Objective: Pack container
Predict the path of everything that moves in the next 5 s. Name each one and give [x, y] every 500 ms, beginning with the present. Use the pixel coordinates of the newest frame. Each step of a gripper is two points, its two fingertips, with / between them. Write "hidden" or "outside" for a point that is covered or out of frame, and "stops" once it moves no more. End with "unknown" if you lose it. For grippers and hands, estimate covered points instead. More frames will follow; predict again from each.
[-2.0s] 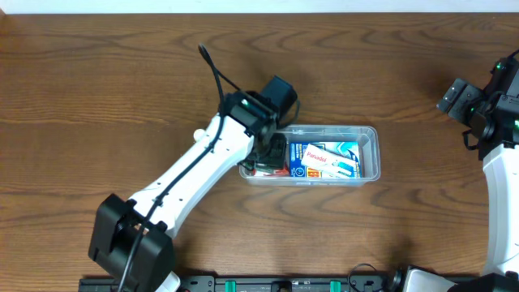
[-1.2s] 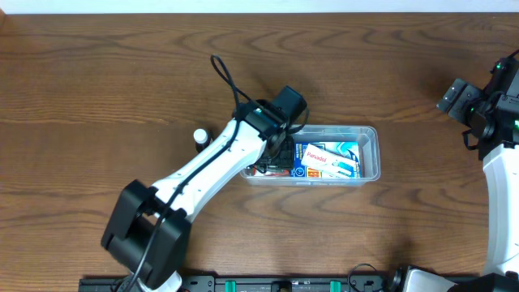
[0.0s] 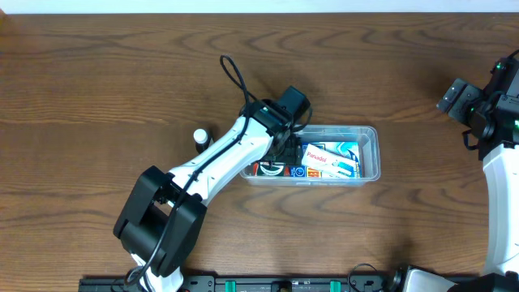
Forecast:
robot's left gripper: [264, 154]/[296, 156] [262, 144]/[290, 150] [269, 138]/[283, 142] [272, 136]/[274, 136] [270, 143]/[273, 143] [274, 147]/[277, 147] [274, 152]/[277, 152] [269, 149]/[271, 150] [241, 121]/[256, 121] [177, 107]/[198, 105] [183, 115]/[202, 115]

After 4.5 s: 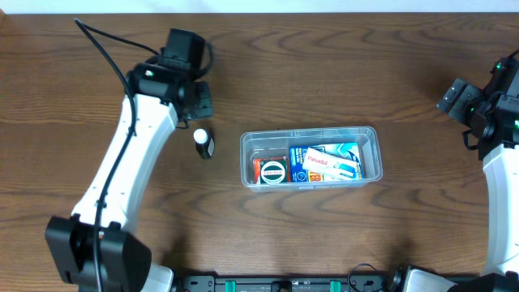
dark bottle with white cap: [204, 144] [204, 144] [204, 144] [204, 144] [206, 144] [205, 150] [223, 136] hidden hidden hidden hidden
robot's left gripper: [177, 107]/[198, 105] [183, 115]/[202, 115] [187, 124]/[205, 124] [191, 129]/[209, 129] [200, 136]/[212, 136] [201, 139]/[210, 139] [215, 125]/[224, 126] [241, 127]/[251, 129] [262, 136]/[272, 138] [264, 133]/[273, 136] [263, 134]/[270, 140]

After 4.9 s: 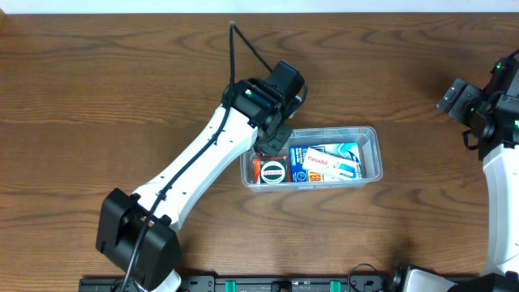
robot's left gripper: [264, 133]/[271, 139] [266, 131]/[271, 139] [269, 137]/[273, 144] [265, 125]/[281, 153] [252, 114]/[280, 145] [219, 114]/[265, 134] [160, 154]/[208, 164] [107, 164]/[154, 152] [113, 159]/[158, 151] [130, 169]/[170, 161] [131, 169]/[171, 161]

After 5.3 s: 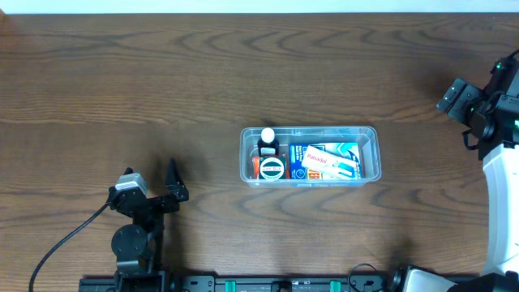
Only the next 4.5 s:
robot's right gripper: [454, 93]/[494, 116] [436, 91]/[481, 110] [429, 139]/[475, 156] [394, 157]/[436, 160] [380, 163]/[419, 165] stops

